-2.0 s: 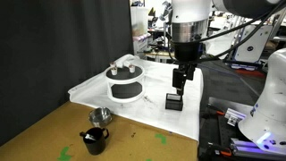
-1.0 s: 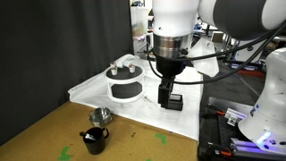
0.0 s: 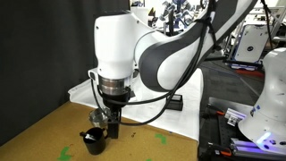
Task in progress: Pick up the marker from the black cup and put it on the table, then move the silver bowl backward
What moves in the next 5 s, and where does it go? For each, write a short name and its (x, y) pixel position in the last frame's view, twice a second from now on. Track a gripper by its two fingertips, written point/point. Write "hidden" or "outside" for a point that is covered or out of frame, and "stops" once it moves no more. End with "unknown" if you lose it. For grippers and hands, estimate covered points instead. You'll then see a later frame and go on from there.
gripper: (116, 115)/(114, 136) (112, 115)/(110, 135) (109, 114)/(108, 132) (102, 118)/(101, 135) (96, 120)/(96, 137) (91, 123)/(92, 138) (91, 123)/(92, 139) (91, 120)/(91, 135) (89, 124)/(89, 139) (86, 128)/(85, 140) (84, 133)/(83, 137)

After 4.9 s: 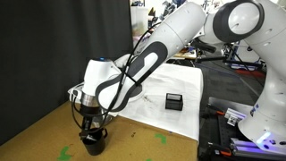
white marker with black cap: (90, 138) (90, 137) (86, 132) (85, 125) (96, 117) (120, 120) (140, 123) (138, 130) stops
gripper: (84, 132)/(84, 139) (82, 134)/(82, 137) (79, 131)/(78, 134) (72, 121)/(71, 125) (87, 108)/(86, 111) (115, 108)/(114, 111) (134, 119)/(133, 121) (133, 127)/(131, 130) (130, 124)/(125, 133) (127, 121)/(121, 134) (126, 109)/(124, 122)

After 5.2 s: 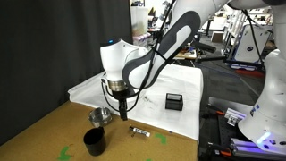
gripper: (125, 106)/(125, 119) (119, 103)/(126, 114) (118, 104)/(126, 114) (116, 102)/(125, 112) (108, 97)/(121, 103) (102, 100)/(117, 103) (98, 107)/(113, 110) (98, 111)/(112, 114) (99, 113)/(113, 115) (100, 115)/(114, 117) (104, 118)/(112, 119)

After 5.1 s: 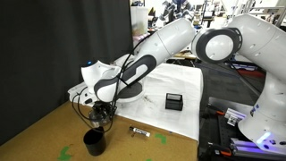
silver bowl: (100, 117) (97, 115) (96, 112) (109, 107) (120, 110) (125, 111) (129, 112) (127, 118) (130, 120) (137, 118) (145, 123)
gripper: (105, 118)/(111, 119) (105, 118)/(109, 118) (104, 112)/(107, 112) (117, 106)/(121, 106) (129, 111)/(133, 112) (136, 114)/(140, 114) (136, 114)/(140, 115) (134, 120)/(138, 121) (140, 124)/(144, 126) (147, 122)/(151, 123) (154, 123)/(159, 125)

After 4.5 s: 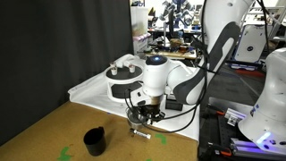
silver bowl: (138, 118) (146, 124) (151, 132) (150, 143) (146, 151) (144, 150) stops
gripper: (147, 121)/(151, 123) (155, 124)/(160, 125) (164, 133)/(169, 134) (163, 143)/(168, 142) (157, 149)/(162, 147) (151, 146)/(160, 143) (151, 146)/(160, 143) (150, 146)/(162, 142) (146, 148)/(162, 141) (137, 135)/(156, 133) (133, 121)/(153, 122)

